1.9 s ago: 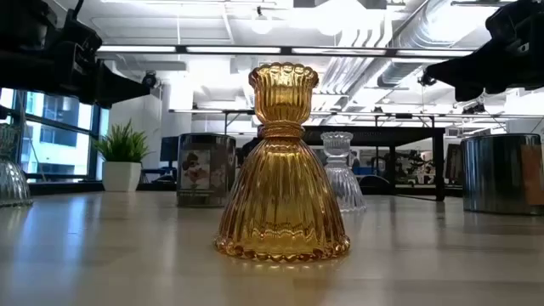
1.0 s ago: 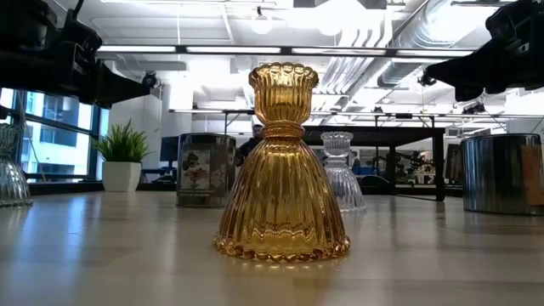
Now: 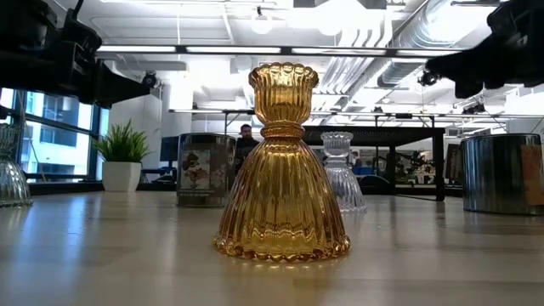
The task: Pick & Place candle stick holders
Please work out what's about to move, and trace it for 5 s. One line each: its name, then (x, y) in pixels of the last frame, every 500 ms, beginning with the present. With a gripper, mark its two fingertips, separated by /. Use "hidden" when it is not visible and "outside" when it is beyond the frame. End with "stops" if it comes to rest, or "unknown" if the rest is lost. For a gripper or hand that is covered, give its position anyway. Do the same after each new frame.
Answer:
clear glass candlestick holder: (339, 173) (339, 173) (339, 173) (339, 173) (339, 173) (339, 172) (350, 132) (369, 65) (376, 87) (384, 110) (387, 119)
robot's right gripper: (427, 62)/(427, 62) (423, 25)/(423, 25) (357, 53)/(357, 53) (339, 79)/(341, 94) (327, 139)/(330, 146) (314, 154)/(316, 156) (303, 80)/(307, 90) (356, 58)/(363, 61) (372, 104)/(380, 105) (373, 117)/(380, 118) (375, 118)/(383, 118)

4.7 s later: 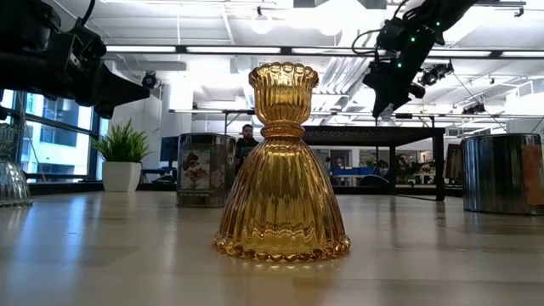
metal tin with orange label: (504, 173) (504, 173) (504, 173) (504, 173) (504, 173) (504, 173) (504, 173) (504, 173) (463, 174) (425, 174) (412, 174)
robot's right gripper: (374, 117)/(382, 118) (374, 118)/(385, 118) (371, 115)/(384, 115) (368, 66)/(376, 66) (391, 60)/(392, 60) (515, 89)/(515, 89) (538, 120)/(535, 120) (525, 144)/(514, 143) (462, 144)/(462, 144) (395, 140)/(398, 142) (417, 102)/(416, 103)

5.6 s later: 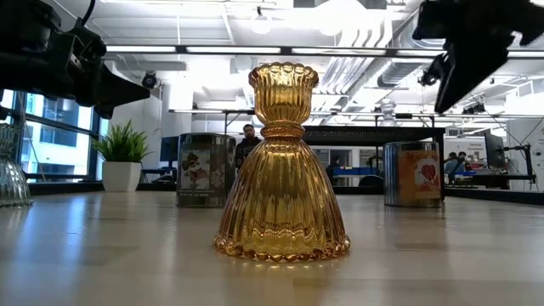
metal tin with orange label: (412, 174) (413, 174) (412, 149) (404, 89) (401, 74) (400, 104) (394, 108) (393, 108) (395, 108) (405, 108) (402, 109)
robot's right gripper: (440, 113)/(436, 115) (426, 153)/(420, 151) (418, 127)/(417, 127) (414, 43)/(413, 43) (411, 52)/(411, 52) (404, 82)/(404, 82) (407, 85)/(407, 84) (398, 97)/(402, 99) (400, 98)/(401, 99) (409, 89)/(410, 89) (413, 88)/(413, 88)

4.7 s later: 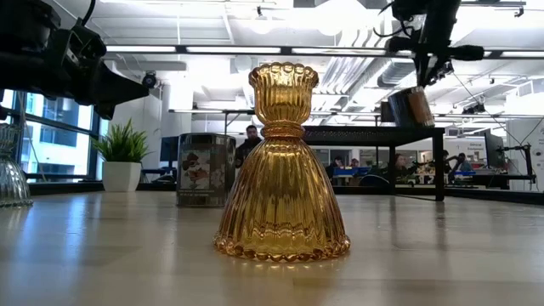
metal tin with orange label: (411, 109) (397, 109) (391, 110) (391, 110) (391, 110) (394, 110) (402, 109) (406, 109) stops
robot's right gripper: (418, 91)/(418, 91) (414, 87)/(414, 87) (404, 82)/(410, 84) (403, 84)/(400, 83) (399, 91)/(397, 91) (398, 97)/(396, 97) (409, 96)/(409, 96) (413, 95)/(413, 95) (414, 95)/(413, 95) (415, 95)/(414, 95) (414, 95)/(409, 94)

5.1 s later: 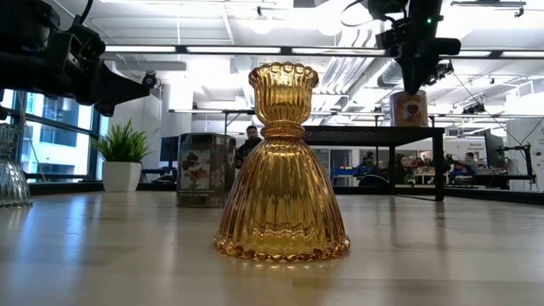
pink glass candlestick holder: hidden hidden hidden hidden hidden hidden hidden hidden (212, 124) (278, 117) (332, 127)
robot's left gripper: (148, 93)/(147, 92) (147, 93)/(147, 93) (152, 84)/(152, 84) (189, 86)/(189, 86) (197, 96)/(198, 96) (205, 137)/(208, 138) (205, 157)/(207, 161) (206, 158)/(206, 159) (207, 118)/(207, 119) (275, 36)/(274, 35) (330, 111)/(330, 111)
robot's right gripper: (411, 94)/(407, 93) (397, 62)/(396, 61) (373, 35)/(373, 35) (374, 43)/(373, 43) stops

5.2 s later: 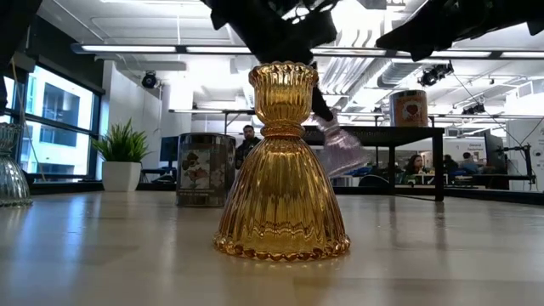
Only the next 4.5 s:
pink glass candlestick holder: (337, 144) (331, 160) (322, 171) (317, 174) (317, 174) (317, 174) (317, 174) (317, 174) (317, 164) (314, 90)
robot's left gripper: (328, 120)/(328, 120) (324, 147)/(324, 148) (322, 147)/(322, 148) (310, 83)/(308, 80) (266, 41)/(265, 40) (225, 82)/(225, 82) (219, 96)/(219, 96) stops
robot's right gripper: (376, 41)/(376, 41) (376, 41)/(376, 41) (373, 45)/(373, 46) (373, 44)/(373, 44) (370, 39)/(370, 39) (339, 61)/(340, 64) (309, 112)/(316, 122) (304, 155)/(312, 156) (302, 156)/(306, 157) (298, 47)/(304, 56)

